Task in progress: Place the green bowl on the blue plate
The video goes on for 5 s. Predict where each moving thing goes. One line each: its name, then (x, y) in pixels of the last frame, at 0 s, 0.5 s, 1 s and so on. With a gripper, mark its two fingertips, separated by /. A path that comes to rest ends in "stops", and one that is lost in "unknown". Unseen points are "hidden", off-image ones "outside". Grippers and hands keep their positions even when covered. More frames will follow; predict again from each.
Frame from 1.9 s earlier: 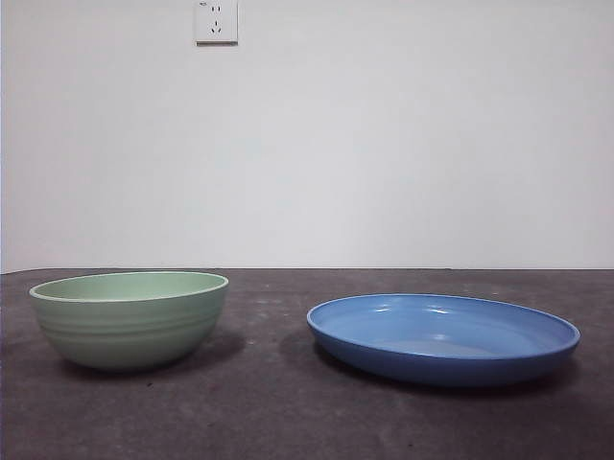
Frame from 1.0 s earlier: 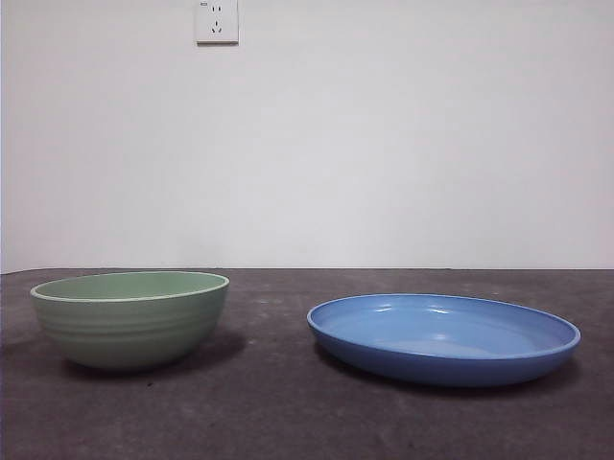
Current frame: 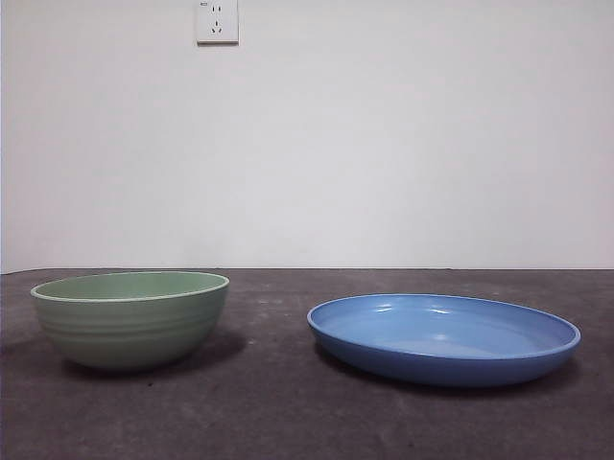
green bowl: (129, 319) (129, 319) (129, 319) (129, 319) (129, 319) (129, 319) (129, 319) (146, 269) (305, 195) (416, 248) (435, 283)
left gripper: outside outside (77, 14)/(139, 0) (64, 39)/(138, 0) (49, 128)/(131, 60) (44, 259)/(131, 198) (39, 321)/(106, 291) (54, 274)/(86, 268) (220, 200)/(235, 195) (332, 250)/(343, 244) (350, 279)/(361, 276)

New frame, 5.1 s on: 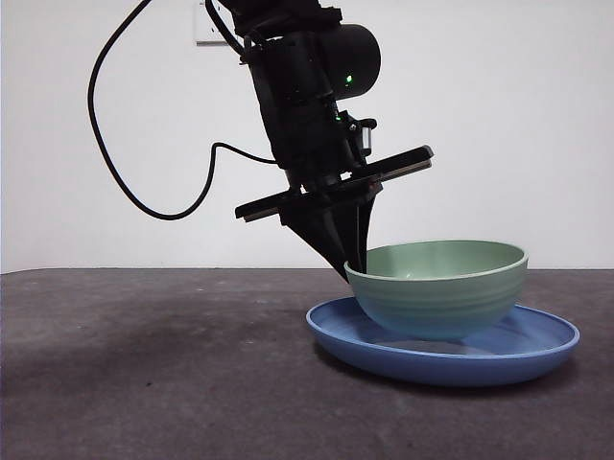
green bowl: (436, 288) (440, 309) stops
left gripper: (351, 284)/(363, 281) (347, 287)/(376, 282) (324, 251)/(411, 229) (283, 171)/(376, 152) outside outside outside outside outside outside outside
right gripper: outside outside outside outside outside outside outside (562, 142)/(612, 170) (566, 223)/(612, 254) (534, 298)/(601, 328) (532, 324)/(580, 347)

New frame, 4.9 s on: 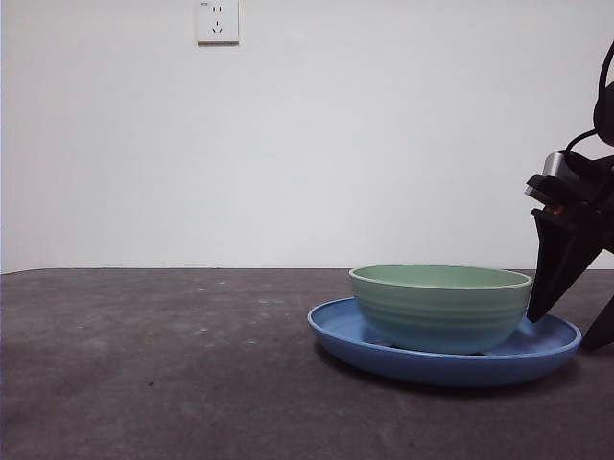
green bowl: (440, 309) (442, 309) (429, 290) (364, 257) (277, 274) (273, 305) (267, 314) stops
blue plate: (443, 339) (444, 340) (433, 321) (367, 289) (276, 310) (276, 339) (276, 347) stops
right gripper: (531, 321)/(583, 347) (537, 337)/(569, 349) (526, 324)/(546, 324) (462, 281)/(481, 277) (380, 298)/(399, 294) (370, 318)/(403, 326) (383, 283)/(448, 317) (460, 212)/(532, 248) outside outside outside

